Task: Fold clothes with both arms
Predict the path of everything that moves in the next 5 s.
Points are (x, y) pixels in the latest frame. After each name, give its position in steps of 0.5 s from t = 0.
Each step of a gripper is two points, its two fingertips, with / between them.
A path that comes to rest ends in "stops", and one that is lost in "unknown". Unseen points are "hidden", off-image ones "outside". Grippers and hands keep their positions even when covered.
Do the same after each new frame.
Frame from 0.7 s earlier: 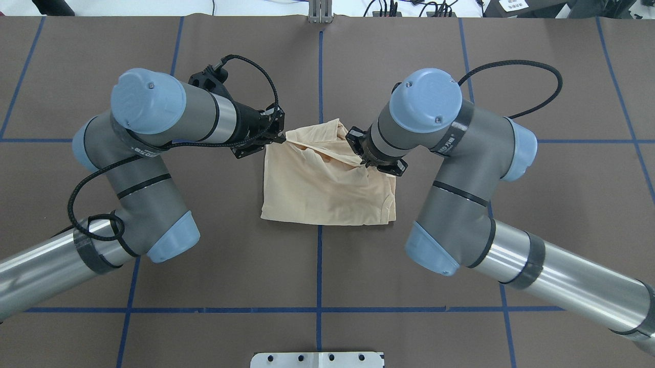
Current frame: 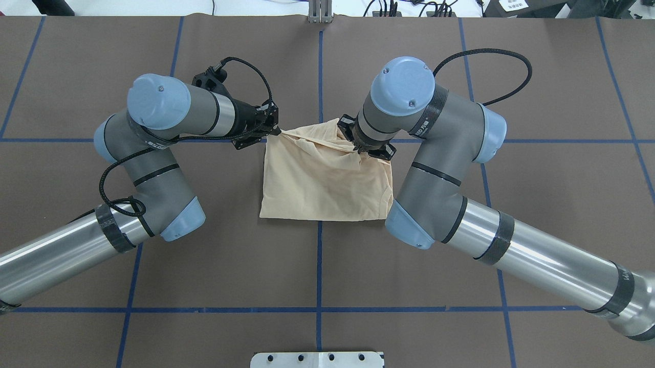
robot's left gripper: (278, 131)/(278, 130) (272, 140)/(284, 129) (236, 149)/(264, 126) (215, 144)/(244, 122) (210, 147)/(239, 125) (207, 149)/(235, 127) (206, 147)/(234, 126) (170, 128)/(200, 111) (81, 108)/(116, 106) outside/(8, 79) outside
robot's right gripper: (358, 149)/(359, 150) (358, 127)/(375, 140) (336, 135)/(370, 155) (317, 175)/(353, 186) (313, 156)/(349, 161) (317, 123)/(352, 127) (321, 113)/(356, 117) (359, 95)/(397, 97) (477, 87)/(519, 83) (606, 97)/(645, 86) (654, 102)/outside

